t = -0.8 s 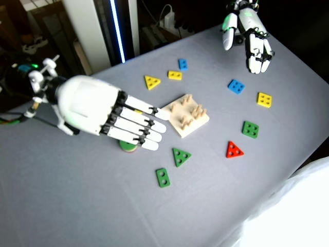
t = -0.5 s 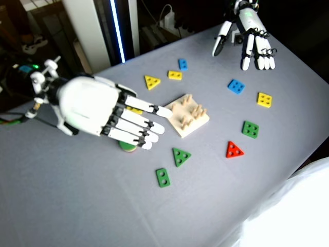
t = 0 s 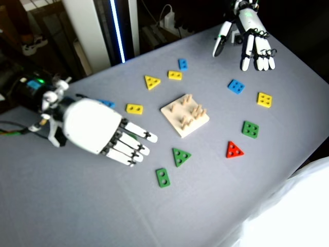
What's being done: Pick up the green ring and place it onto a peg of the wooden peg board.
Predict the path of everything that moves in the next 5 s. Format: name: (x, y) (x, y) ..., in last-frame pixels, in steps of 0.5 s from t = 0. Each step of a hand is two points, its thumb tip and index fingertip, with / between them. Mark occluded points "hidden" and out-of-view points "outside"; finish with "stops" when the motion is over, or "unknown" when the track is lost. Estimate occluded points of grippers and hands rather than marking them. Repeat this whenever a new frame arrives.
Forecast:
left robot hand: (119, 124)/(156, 139) (119, 129)/(150, 142) (119, 135)/(143, 145) (119, 139)/(138, 147) (150, 110)/(168, 116) (166, 96)/(182, 98) (168, 101)/(184, 103) (170, 105)/(185, 107) (171, 108)/(186, 109) (171, 107)/(188, 109) (171, 106)/(191, 108)

